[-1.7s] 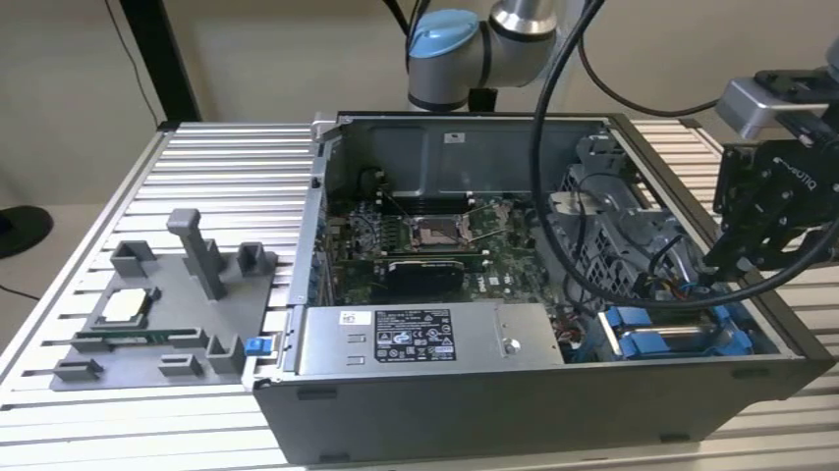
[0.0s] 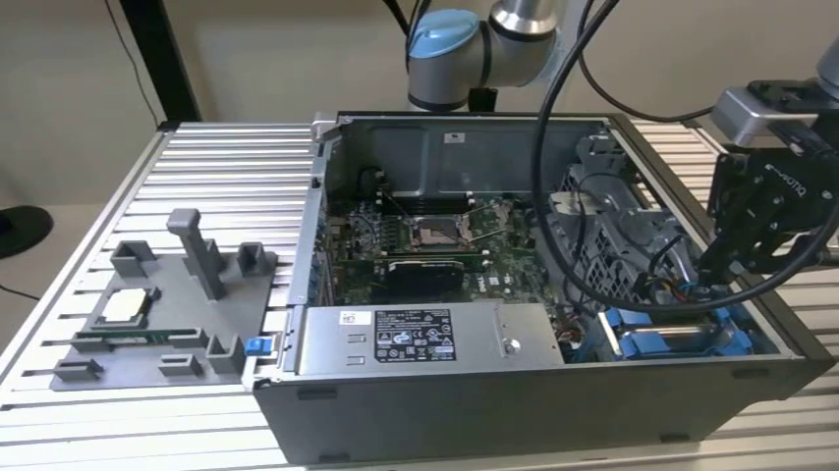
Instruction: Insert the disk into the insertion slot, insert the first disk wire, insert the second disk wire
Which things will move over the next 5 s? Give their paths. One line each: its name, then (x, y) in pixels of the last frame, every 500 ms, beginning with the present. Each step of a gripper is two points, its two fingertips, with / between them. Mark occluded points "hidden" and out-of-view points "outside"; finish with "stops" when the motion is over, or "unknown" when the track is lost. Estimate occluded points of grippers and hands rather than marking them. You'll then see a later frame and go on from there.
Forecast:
black disk cable: (671, 250) (671, 249) (670, 248) (669, 247) (667, 246) (663, 248) (658, 250) (654, 253) stops
gripper: (696, 230)/(746, 299) (696, 231)/(746, 300) (710, 271)/(710, 271) (710, 270)/(710, 270) (707, 270)/(707, 270) (699, 272)/(699, 272) (691, 275)/(691, 275) (685, 280)/(685, 280) stops

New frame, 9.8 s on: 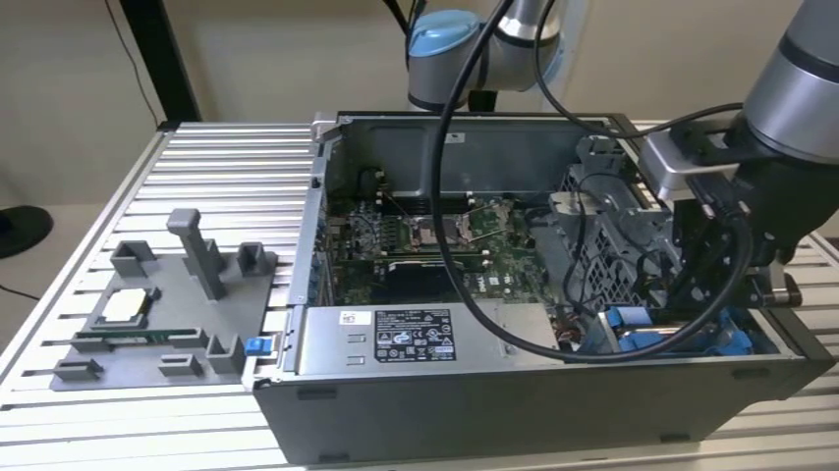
gripper: (682, 296)/(682, 296) (682, 297)/(682, 297) (681, 298)/(681, 298) (680, 299)/(680, 299) (679, 301)/(679, 301) (677, 303)/(677, 303) (663, 259)/(707, 337) (665, 255)/(711, 334) (674, 242)/(722, 321) (683, 228)/(735, 308) (685, 225)/(737, 305)

